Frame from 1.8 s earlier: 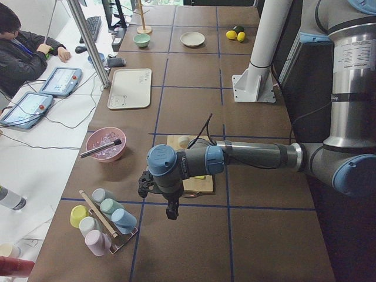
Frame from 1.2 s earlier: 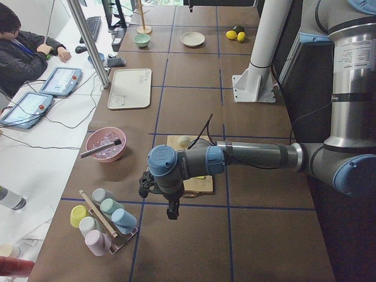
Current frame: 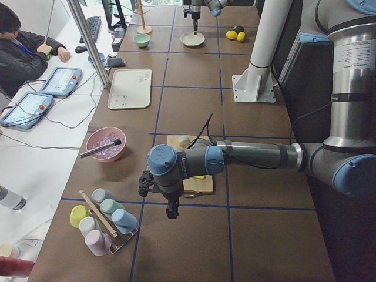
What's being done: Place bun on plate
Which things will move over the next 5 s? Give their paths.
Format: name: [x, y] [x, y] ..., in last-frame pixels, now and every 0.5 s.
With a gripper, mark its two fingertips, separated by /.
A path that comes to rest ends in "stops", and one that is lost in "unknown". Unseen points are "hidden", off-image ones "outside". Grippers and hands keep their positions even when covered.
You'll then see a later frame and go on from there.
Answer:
round cream plate: [192, 39] [189, 43] [185, 46] [182, 49] [180, 64] [181, 74] [184, 81] [187, 87] stops
robot's left gripper: [176, 214]/[180, 192] [176, 214]/[180, 192] [176, 214]/[180, 192] [177, 214]/[180, 192] [176, 210]/[179, 188] [176, 205]/[179, 182] [176, 205]/[179, 182] [175, 203]/[179, 181] [172, 197]/[177, 175] [170, 196]/[175, 174] [162, 193]/[169, 172]
robot's right gripper: [196, 36]/[195, 31] [194, 37]/[194, 35] [191, 35]/[191, 34] [183, 43]/[183, 43] [180, 57]/[180, 57] [187, 71]/[187, 71] [190, 78]/[191, 77] [182, 70]/[185, 64] [173, 41]/[174, 34] [179, 17]/[177, 11] [191, 7]/[190, 2]

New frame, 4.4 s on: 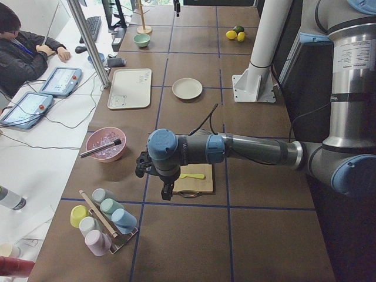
small white bun: hidden hidden hidden hidden [184, 141] [184, 141] [184, 141] [183, 136] [180, 127] [174, 105] [177, 98]
robot's left gripper: [170, 196]/[175, 174] [163, 194]/[171, 173] [155, 185]/[164, 166] [158, 164]/[164, 147] [169, 149]/[170, 135] [178, 144]/[178, 131] [182, 148]/[182, 136] [183, 146]/[183, 140] [180, 133]/[180, 131] [173, 107]/[173, 106] [179, 88]/[179, 87]
robot's right gripper: [177, 20]/[175, 14] [189, 7]/[188, 3] stops

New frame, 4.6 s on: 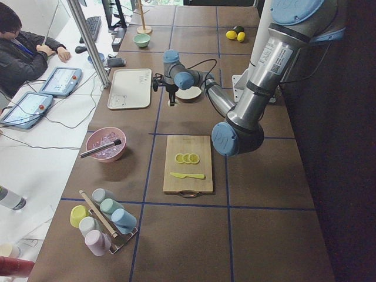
small white bun: [173, 103] [178, 98] [182, 92] [186, 87] stops
robot's left gripper: [173, 103]/[173, 103] [180, 88]/[180, 87] [185, 90]/[184, 88] [186, 91]/[184, 83] [186, 91]/[184, 82] [186, 89]/[184, 81] [183, 96]/[183, 86] [173, 115]/[177, 104] [162, 157]/[169, 141] [167, 193]/[174, 173] [171, 204]/[176, 182]

